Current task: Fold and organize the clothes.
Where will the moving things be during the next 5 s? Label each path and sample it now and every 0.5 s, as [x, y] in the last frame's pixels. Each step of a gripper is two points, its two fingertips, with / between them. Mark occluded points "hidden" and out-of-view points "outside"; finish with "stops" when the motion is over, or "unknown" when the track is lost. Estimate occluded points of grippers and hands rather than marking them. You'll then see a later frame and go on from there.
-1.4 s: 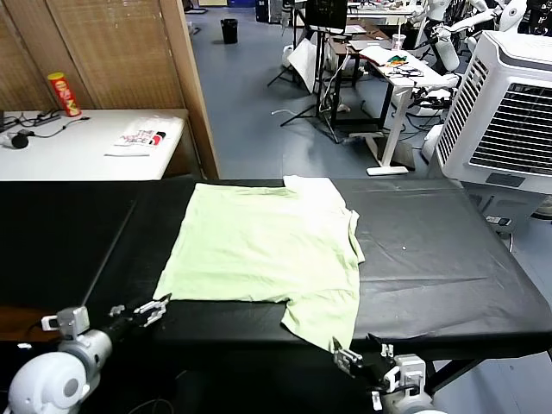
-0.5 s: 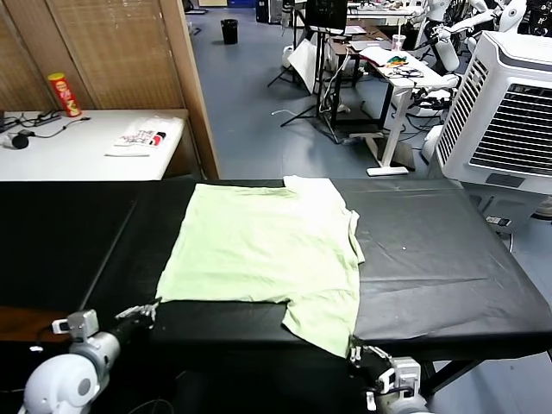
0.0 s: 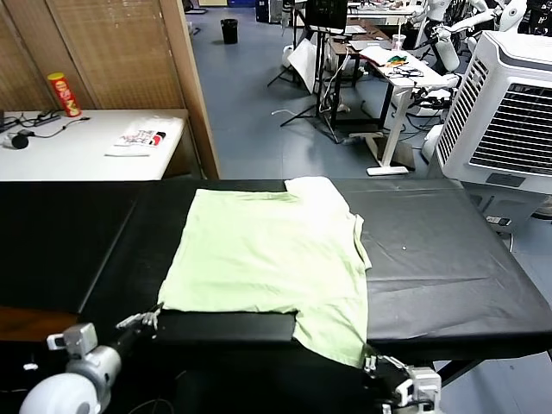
light green shirt: [277, 260] [276, 252] [275, 245] [274, 238] [273, 236] [273, 236] [271, 239] [270, 242] [272, 267] [269, 276] [269, 276]
robot's left gripper: [165, 311]/[167, 311] [160, 289]/[163, 288] [165, 264]/[168, 264] [171, 253]/[173, 253] [164, 252]/[178, 250] [160, 270]/[188, 265] [168, 275]/[182, 272] [169, 282]/[171, 282] [165, 313]/[168, 313] [147, 328]/[169, 328] [142, 277]/[175, 276]
robot's right gripper: [372, 334]/[369, 334] [376, 274]/[373, 274] [370, 245]/[367, 245] [356, 230]/[354, 230] [372, 235]/[348, 240] [363, 272]/[339, 280] [357, 273]/[349, 276] [366, 295]/[364, 296] [372, 319]/[369, 320] [391, 314]/[359, 324] [390, 235]/[357, 242]

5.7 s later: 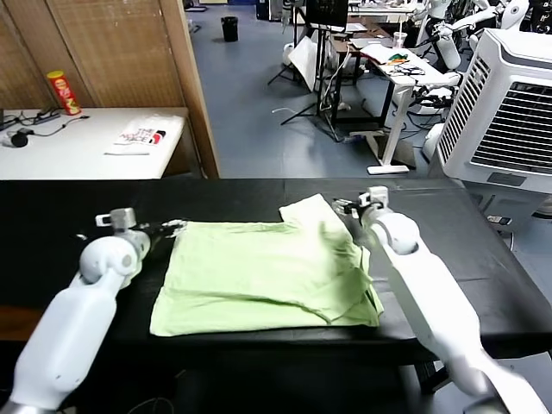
light green shirt: [269, 276] [269, 276] [270, 276] [270, 275] [268, 274] [268, 276] [268, 285] [269, 290] stops
robot's left gripper: [162, 224]/[189, 220] [174, 225]/[200, 221] [185, 225]/[192, 224] [186, 220]/[188, 219] [171, 217]/[173, 217] [167, 235]/[169, 235] [167, 256]/[170, 256] [163, 268]/[166, 268] [162, 283]/[165, 283] [149, 277]/[178, 279] [153, 265]/[183, 261]
robot's right gripper: [352, 194]/[326, 197] [340, 203]/[317, 206] [325, 209]/[323, 209] [328, 203]/[326, 204] [341, 200]/[339, 200] [358, 220]/[356, 221] [355, 252]/[353, 252] [359, 265]/[357, 266] [359, 273]/[356, 274] [378, 247]/[349, 256] [363, 241]/[337, 248]

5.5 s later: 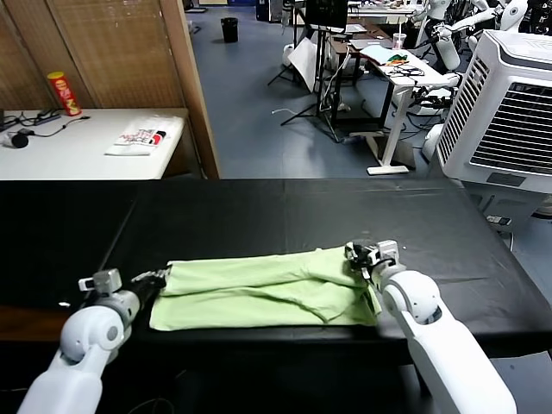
light green shirt: [268, 292] [269, 287] [270, 285] [271, 285] [238, 283] [196, 279] [214, 278] [230, 278] [234, 279] stops
robot's left gripper: [168, 266]/[173, 265] [172, 255]/[176, 254] [151, 263]/[179, 257] [163, 291]/[188, 284] [168, 282]/[172, 282] [94, 268]/[98, 268] [164, 258]/[168, 258] [238, 262]/[241, 262] [251, 264]/[254, 264] [262, 272]/[286, 268] [191, 265]/[221, 262]
robot's right gripper: [355, 241]/[351, 242] [362, 246]/[347, 248] [374, 249]/[344, 254] [374, 248]/[343, 254] [378, 245]/[347, 250] [380, 248]/[348, 252] [388, 255]/[356, 259] [383, 261]/[351, 265] [376, 262]/[345, 267] [357, 259]/[327, 266] [300, 249]/[272, 262]

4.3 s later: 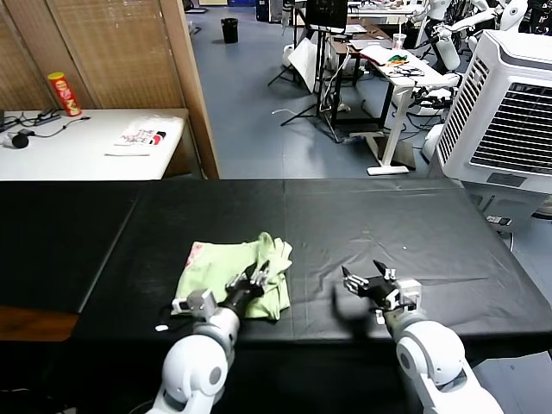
light green shirt: [235, 279] [235, 280] [235, 280] [238, 279] [227, 277] [197, 273] [167, 270] [137, 264] [164, 267] [204, 276] [224, 282]
robot's left gripper: [259, 269]/[270, 267] [225, 264]/[254, 261] [173, 268]/[203, 264] [172, 275]/[199, 265] [182, 284]/[202, 273] [195, 277]/[197, 276] [148, 265]/[151, 265] [78, 237]/[82, 237] [160, 242]/[165, 243] [240, 253]/[252, 255] [218, 248]/[254, 254]
robot's right gripper: [371, 261]/[339, 266] [323, 251]/[294, 261] [301, 246]/[275, 263] [308, 240]/[280, 254] [311, 240]/[281, 254] [315, 242]/[285, 255] [326, 247]/[295, 259] [326, 248]/[295, 259] [331, 257]/[300, 267] [339, 263]/[308, 273] [304, 273]/[275, 282]

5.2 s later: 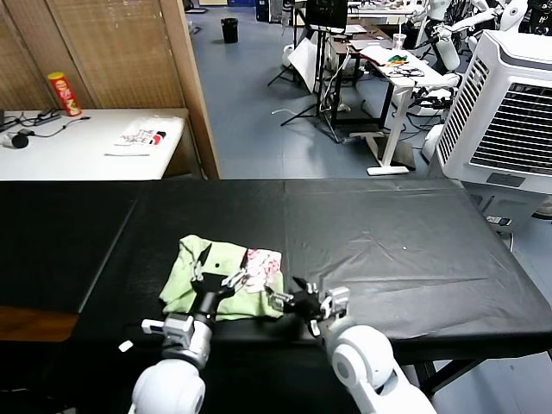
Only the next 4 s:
light green shirt: [224, 282] [229, 284] [256, 291] [279, 294] stops
robot's left gripper: [214, 251]/[249, 256] [210, 253]/[245, 258] [208, 255]/[243, 260] [208, 258]/[242, 262] [205, 263]/[239, 266] [201, 268]/[235, 269] [179, 282]/[214, 282] [159, 319]/[196, 320] [149, 338]/[187, 339]
robot's right gripper: [292, 280]/[264, 288] [279, 296]/[273, 298] [306, 312]/[304, 312] [339, 303]/[332, 304] [352, 271]/[321, 278] [362, 262]/[330, 273] [382, 262]/[345, 272] [401, 313]/[361, 321] [399, 341]/[359, 349]

